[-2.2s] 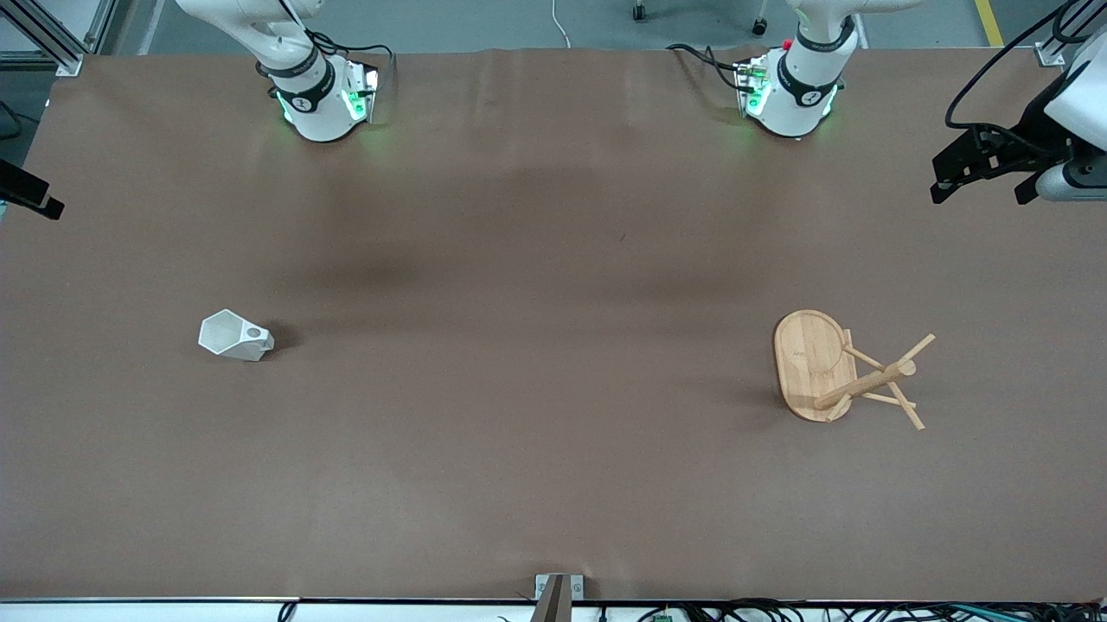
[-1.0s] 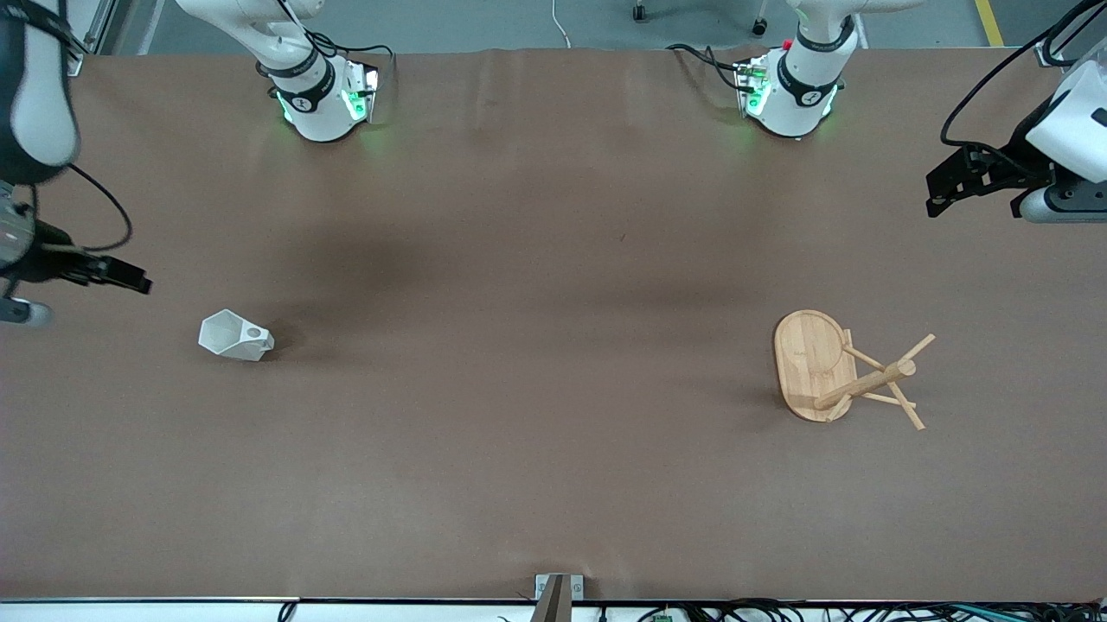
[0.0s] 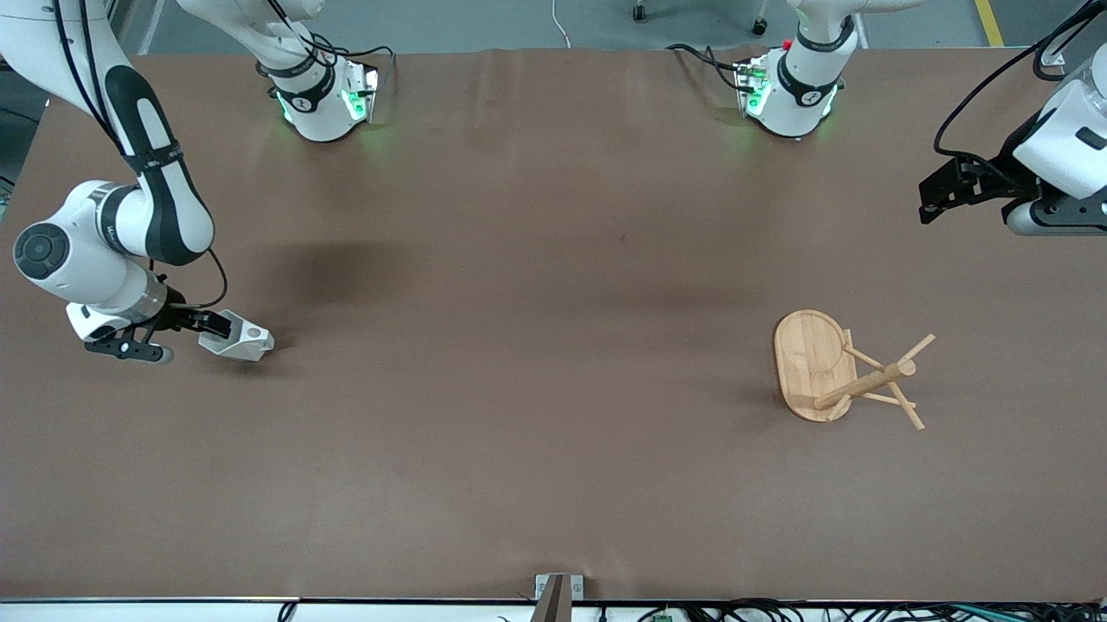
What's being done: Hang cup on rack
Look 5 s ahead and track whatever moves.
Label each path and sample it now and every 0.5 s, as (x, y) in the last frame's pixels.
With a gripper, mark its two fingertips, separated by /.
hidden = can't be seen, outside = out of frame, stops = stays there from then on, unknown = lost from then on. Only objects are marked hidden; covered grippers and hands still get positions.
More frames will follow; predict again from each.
white faceted cup: (233, 335) (233, 335) (224, 336) (208, 336) (294, 319) (419, 276) (503, 228) (527, 207) (530, 202) stops
robot's left gripper: (926, 218)/(1001, 218) (924, 219)/(999, 220) (922, 220)/(997, 220) (920, 220)/(994, 221) (844, 204)/(915, 216) (724, 150)/(781, 189) (614, 131)/(658, 187) (565, 129)/(598, 189) (545, 148)/(574, 205) (542, 165)/(569, 217) (544, 171)/(564, 211)
robot's right gripper: (178, 326)/(222, 333) (195, 330)/(224, 335) (207, 335)/(211, 336) (186, 333)/(189, 333) (268, 319)/(272, 320) (413, 276)/(415, 276) (495, 231)/(497, 230) (522, 209)/(523, 208) (529, 200)/(530, 199) stops

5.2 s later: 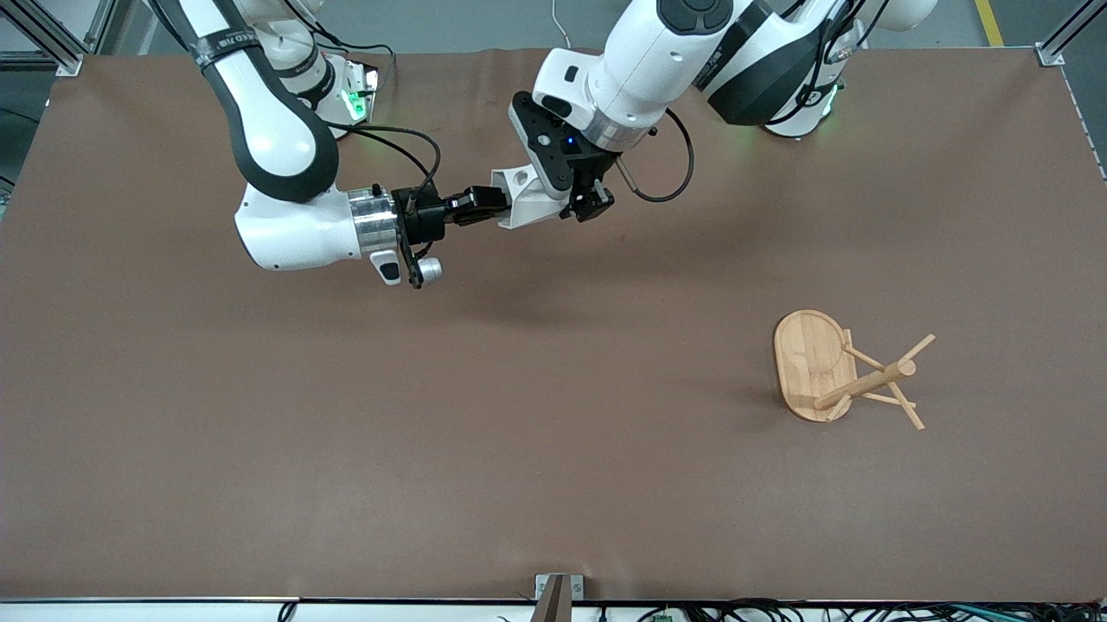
white faceted cup: (534, 195) (544, 203) (605, 236) (684, 275) (726, 293) (763, 303) (800, 314) (799, 327) (802, 339) (814, 351) (830, 358)
robot's left gripper: (544, 171)/(564, 212) (555, 179)/(576, 220) (614, 214)/(640, 253) (685, 240)/(723, 275) (722, 261)/(764, 285) (767, 274)/(807, 289) (785, 283)/(824, 295) (781, 298)/(819, 308) (780, 307)/(818, 318) (794, 319)/(832, 331) (815, 327)/(853, 338)
robot's right gripper: (529, 198)/(530, 197) (517, 196)/(526, 186) (398, 243)/(416, 228) (235, 271)/(279, 264) (111, 265)/(177, 263) (70, 218)/(139, 230) (43, 223)/(116, 231) (31, 226)/(105, 232) (11, 213)/(85, 222) stops

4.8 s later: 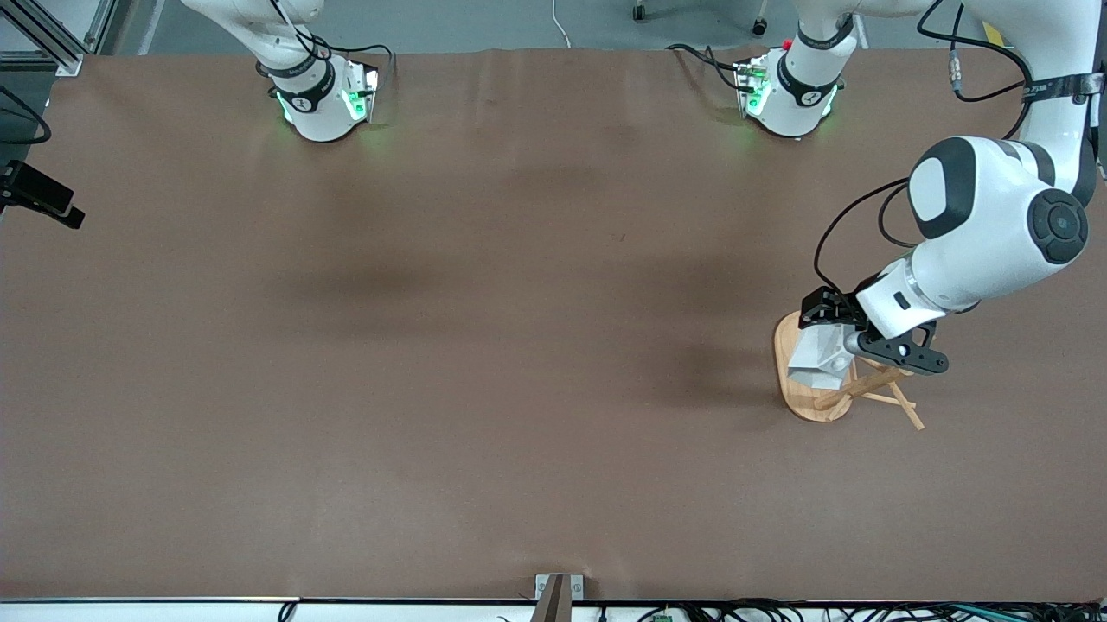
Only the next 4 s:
white faceted cup: (822, 356) (839, 359) (845, 364) (848, 369) stops
robot's left gripper: (802, 324)/(841, 336) (820, 328)/(858, 339) (823, 331)/(861, 342) (827, 334)/(878, 347) (834, 312)/(887, 319) (875, 257)/(940, 262) (897, 225)/(967, 231) (895, 208)/(967, 213) (902, 205)/(975, 205)

